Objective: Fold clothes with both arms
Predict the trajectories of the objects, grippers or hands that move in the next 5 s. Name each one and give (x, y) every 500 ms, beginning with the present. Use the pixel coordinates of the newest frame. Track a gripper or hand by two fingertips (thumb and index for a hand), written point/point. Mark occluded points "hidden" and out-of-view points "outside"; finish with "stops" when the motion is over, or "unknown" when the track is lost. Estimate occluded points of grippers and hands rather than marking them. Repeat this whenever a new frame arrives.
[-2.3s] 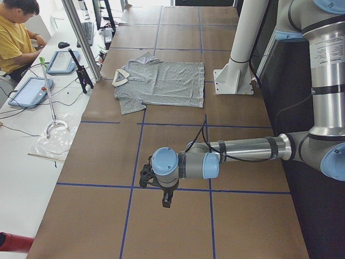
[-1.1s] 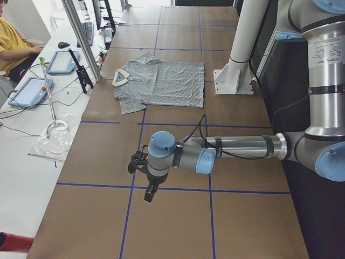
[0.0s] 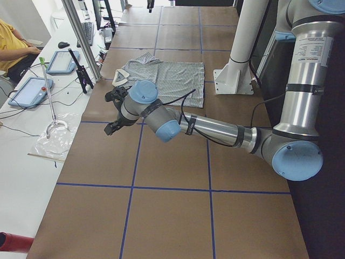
human hand on the left: (38, 48)/(42, 51) (38, 48)/(42, 50) (39, 48)/(43, 49) (40, 47)/(44, 46) (44, 35)/(48, 37) (49, 28)/(53, 32) (54, 29)/(58, 31) (54, 30)/(58, 32) (53, 32)/(57, 32) (51, 33)/(55, 33) (51, 34)/(54, 33)
human hand on the right: (30, 45)/(34, 47) (32, 42)/(36, 43) (34, 39)/(38, 40) (37, 36)/(40, 36) (43, 36)/(47, 37) (48, 34)/(52, 36) (51, 31)/(54, 32) stops
robot's left gripper: (110, 133)/(127, 124) (111, 132)/(128, 123) (111, 131)/(128, 123) (112, 131)/(129, 123) (112, 131)/(129, 123) (112, 131)/(129, 123) (112, 131)/(129, 123) (112, 131)/(129, 123) (112, 131)/(129, 123) (111, 130)/(127, 121) (118, 112)/(132, 103)
robot's right gripper: (150, 14)/(148, 11) (145, 39)/(146, 35) (147, 51)/(148, 48) (147, 53)/(148, 51) (147, 54)/(148, 52) (147, 53)/(147, 53) (144, 53)/(144, 53) (141, 61)/(141, 61) (140, 65)/(141, 64) (137, 66)/(142, 61) (137, 52)/(140, 45)

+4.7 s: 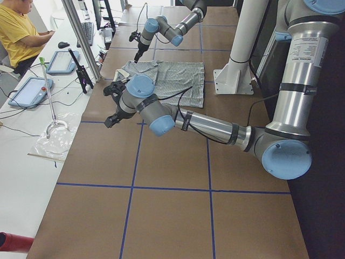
robot's left gripper: (110, 125)/(126, 116) (122, 106)/(135, 97) (118, 105)/(124, 97) (117, 108)/(120, 103) (120, 113)/(122, 108) (121, 113)/(123, 109) (121, 114)/(123, 110) (122, 114)/(123, 111) (124, 110)/(124, 110) (124, 98)/(124, 98) (132, 86)/(132, 86)
robot's right gripper: (136, 63)/(141, 56) (140, 44)/(142, 37) (146, 29)/(146, 24) (148, 27)/(148, 23) stops

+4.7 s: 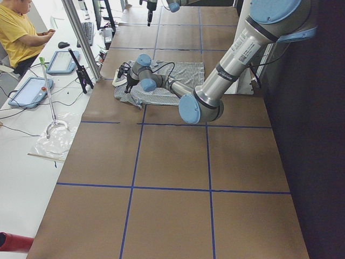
human hand on the left: (50, 34)/(54, 33) (50, 34)/(54, 32) (50, 34)/(54, 32) (54, 31)/(58, 30) (61, 26)/(66, 27) (67, 22)/(72, 24) (62, 22)/(67, 25) (59, 22)/(64, 25) (56, 22)/(61, 24) (58, 20)/(63, 22) (62, 18)/(66, 20)
human hand on the right: (50, 31)/(54, 30) (51, 31)/(55, 30) (51, 31)/(55, 30) (52, 29)/(57, 28) (55, 26)/(59, 25) (56, 24)/(60, 23) (52, 32)/(55, 30) (51, 33)/(55, 31) (50, 33)/(54, 31) (54, 26)/(58, 24) (60, 16)/(64, 14)
robot's left gripper: (126, 93)/(126, 93) (134, 85)/(134, 85) (135, 87)/(136, 82) (143, 85)/(147, 76) (158, 90)/(163, 80) (181, 103)/(183, 94) (195, 108)/(195, 101) (199, 109)/(199, 103) stops
robot's right gripper: (149, 27)/(149, 23) (149, 27)/(149, 23) (148, 27)/(148, 23) (155, 32)/(157, 29) (180, 44)/(182, 41) (195, 51)/(198, 49) stops

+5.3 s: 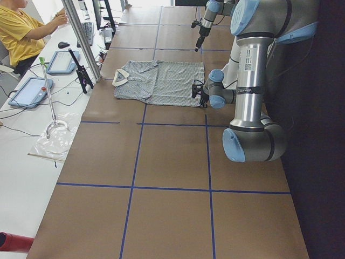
striped polo shirt: (161, 83) (161, 83) (161, 83) (161, 83) (161, 83) (161, 83) (161, 83) (161, 81) (162, 79) (166, 78) (165, 80)
human hand on the left: (64, 16)/(68, 18) (67, 22)/(72, 24) (70, 27)/(74, 29) (69, 29)/(74, 30) (69, 28)/(74, 30) (68, 28)/(73, 29) (69, 28)/(74, 30) (69, 28)/(74, 30) (69, 28)/(74, 30) (66, 27)/(70, 28) (51, 19)/(54, 18)
human hand on the right: (63, 11)/(66, 9) (64, 14)/(68, 12) (66, 17)/(70, 15) (67, 18)/(71, 17) (67, 19)/(71, 19) (67, 19)/(71, 21) (68, 18)/(72, 17) (75, 19)/(80, 18) (84, 20)/(89, 20) (79, 20)/(84, 18) (67, 28)/(71, 28)
robot's left gripper: (200, 108)/(200, 104) (200, 105)/(200, 105) (200, 103)/(200, 103) (201, 100)/(201, 100) (201, 100)/(201, 100) (201, 100)/(201, 100) (201, 100)/(201, 100) (201, 100)/(201, 100) (204, 91)/(204, 91) (216, 68)/(216, 68) (202, 67)/(202, 67)
robot's right gripper: (196, 52)/(199, 49) (197, 53)/(199, 50) (199, 58)/(201, 56) (200, 64)/(202, 61) (201, 65)/(203, 63) (201, 66)/(203, 63) (201, 66)/(202, 63) (201, 65)/(201, 64) (201, 55)/(201, 55) (206, 36)/(206, 36) (200, 33)/(200, 33)

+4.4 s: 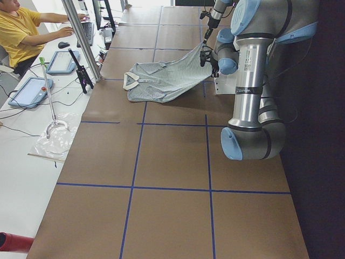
striped polo shirt: (167, 77) (165, 79) (164, 81) (162, 83) stops
human hand on the left: (69, 28)/(74, 30) (54, 20)/(57, 20) (38, 13)/(40, 11) (23, 5)/(23, 2) (21, 5)/(21, 1) (21, 5)/(21, 1) (21, 6)/(21, 2) (22, 7)/(22, 3) (22, 8)/(22, 4) (27, 22)/(28, 19) (33, 40)/(36, 38)
human hand on the right: (81, 18)/(86, 16) (69, 26)/(73, 26) (57, 34)/(60, 35) (45, 42)/(47, 45) stops
robot's left gripper: (215, 71)/(215, 71) (207, 67)/(207, 67) (184, 70)/(184, 70) (158, 77)/(158, 77) (144, 91)/(144, 91) (141, 100)/(141, 100) (144, 98)/(146, 94) (161, 99)/(165, 89) (176, 104)/(178, 96) (180, 104)/(180, 99) (180, 103)/(180, 101)
robot's right gripper: (205, 39)/(205, 39) (202, 33)/(202, 33) (186, 35)/(186, 35) (167, 41)/(167, 41) (154, 53)/(154, 53) (150, 59)/(151, 59) (149, 59)/(150, 57) (147, 53)/(150, 47) stops

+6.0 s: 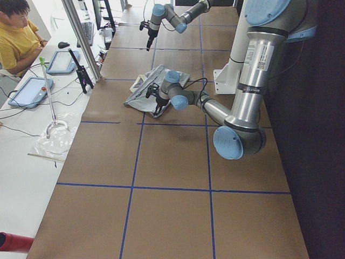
striped polo shirt: (156, 91) (145, 98) (141, 101) (140, 101) (140, 101) (140, 101) (140, 101) (145, 97) (149, 92) (153, 89) (156, 86)
robot's left gripper: (156, 115)/(156, 115) (118, 116)/(118, 116) (104, 120)/(105, 119) (94, 123)/(103, 116) (93, 122)/(103, 114) (94, 121)/(103, 114) (94, 122)/(103, 114) (94, 120)/(104, 113) (95, 120)/(105, 112) (96, 118)/(106, 110) (98, 118)/(107, 111)
robot's right gripper: (148, 51)/(151, 45) (148, 52)/(151, 46) (148, 52)/(152, 47) (148, 58)/(152, 53) (140, 72)/(146, 69) (140, 81)/(145, 78) (141, 82)/(145, 79) (143, 80)/(144, 80) (153, 73)/(153, 73) (162, 69)/(163, 68) (164, 66)/(166, 64)

